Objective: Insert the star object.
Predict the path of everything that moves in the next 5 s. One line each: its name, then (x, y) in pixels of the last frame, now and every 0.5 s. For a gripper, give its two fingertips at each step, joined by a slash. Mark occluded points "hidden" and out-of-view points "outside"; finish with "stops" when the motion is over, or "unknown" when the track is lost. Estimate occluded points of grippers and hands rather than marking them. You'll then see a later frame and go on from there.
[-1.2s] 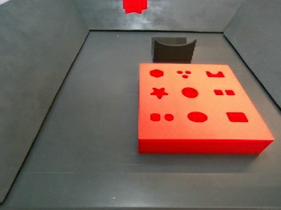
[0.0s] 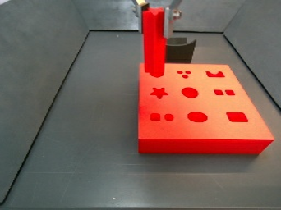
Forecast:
red star peg: (154, 42) (159, 51) (166, 56) (174, 60) (174, 63) (170, 66) (167, 69) (164, 71) (163, 72) (161, 73) (159, 78)
gripper: (141, 33)/(167, 38) (147, 43)/(172, 50) (155, 48)/(179, 54) (163, 53)/(187, 59) (163, 56)/(187, 62) (159, 59)/(182, 65) (156, 62)/(179, 68) (154, 63)/(177, 70) (153, 63)/(175, 70) (151, 64)/(173, 71) (149, 72)/(170, 78)

